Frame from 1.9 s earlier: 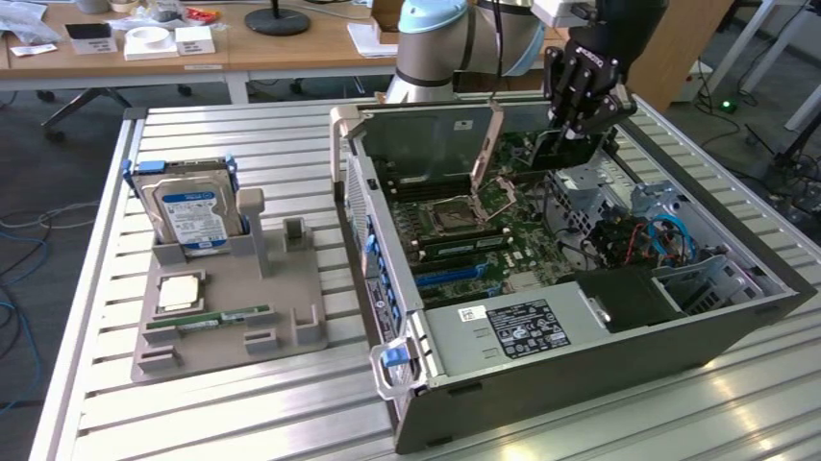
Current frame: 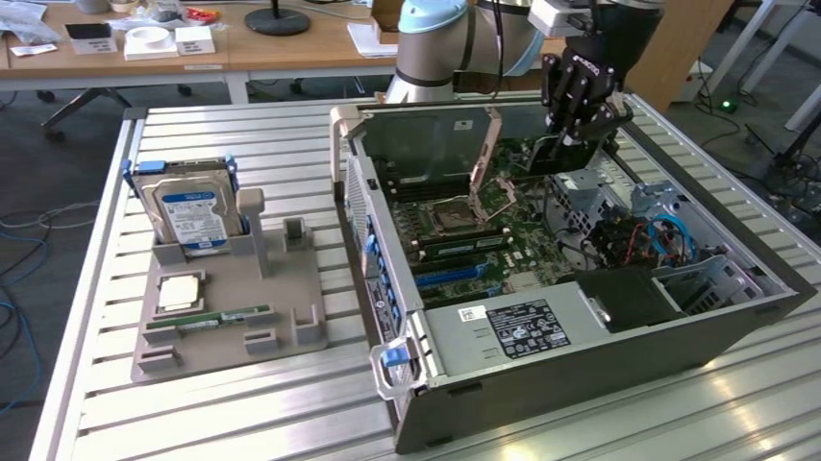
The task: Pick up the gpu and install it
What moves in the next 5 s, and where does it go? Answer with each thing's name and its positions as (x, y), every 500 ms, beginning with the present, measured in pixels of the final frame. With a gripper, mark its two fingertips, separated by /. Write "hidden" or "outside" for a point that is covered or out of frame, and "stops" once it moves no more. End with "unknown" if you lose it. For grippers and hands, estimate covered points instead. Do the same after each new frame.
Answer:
graphics card with metal bracket: (535, 152) (534, 153) (533, 154) (532, 155) (529, 156) (525, 159) (523, 161) (521, 162) stops
black robot gripper: (567, 143)/(562, 136) (566, 145)/(561, 138) (565, 146)/(560, 139) (564, 147)/(559, 140) (561, 149)/(555, 141) (557, 151)/(552, 143) (555, 153)/(550, 145) (553, 154)/(548, 146) stops

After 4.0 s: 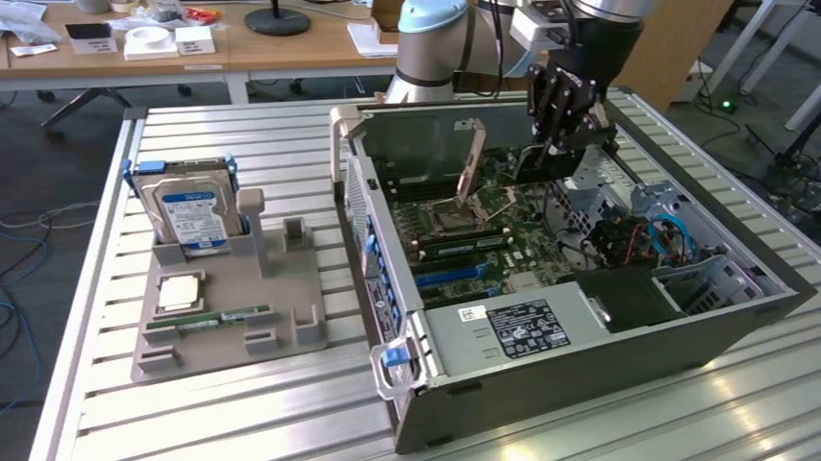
graphics card with metal bracket: (520, 163) (518, 163) (517, 164) (516, 165) (516, 165) (515, 165) (514, 167) (514, 168) (514, 170) (511, 173) (510, 176)

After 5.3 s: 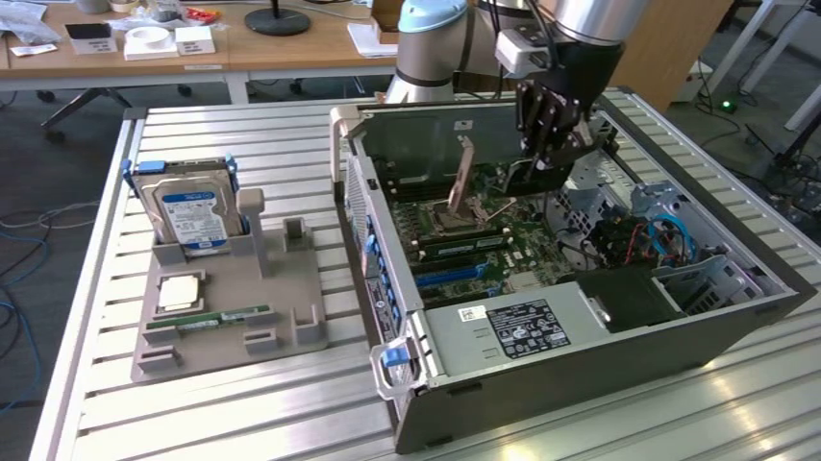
graphics card with metal bracket: (509, 178) (507, 180) (506, 181) (505, 183) (505, 186) (505, 188) stops
black robot gripper: (540, 169)/(535, 161) (538, 172)/(533, 164) (538, 174)/(532, 166) (538, 175)/(532, 168) (538, 178)/(532, 170) (538, 181)/(532, 173) stops

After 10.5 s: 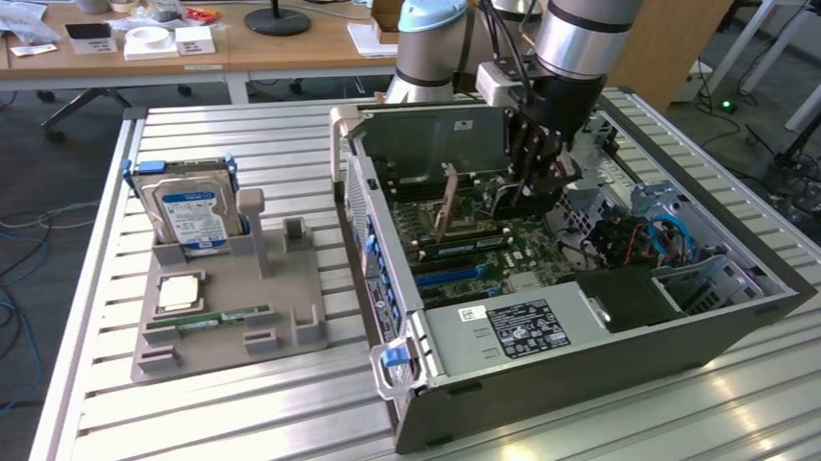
black robot gripper: (526, 196)/(521, 188) (524, 199)/(519, 191) (523, 201)/(518, 194) (522, 204)/(517, 196) (521, 204)/(516, 197) (521, 205)/(516, 197) (520, 206)/(515, 198) stops

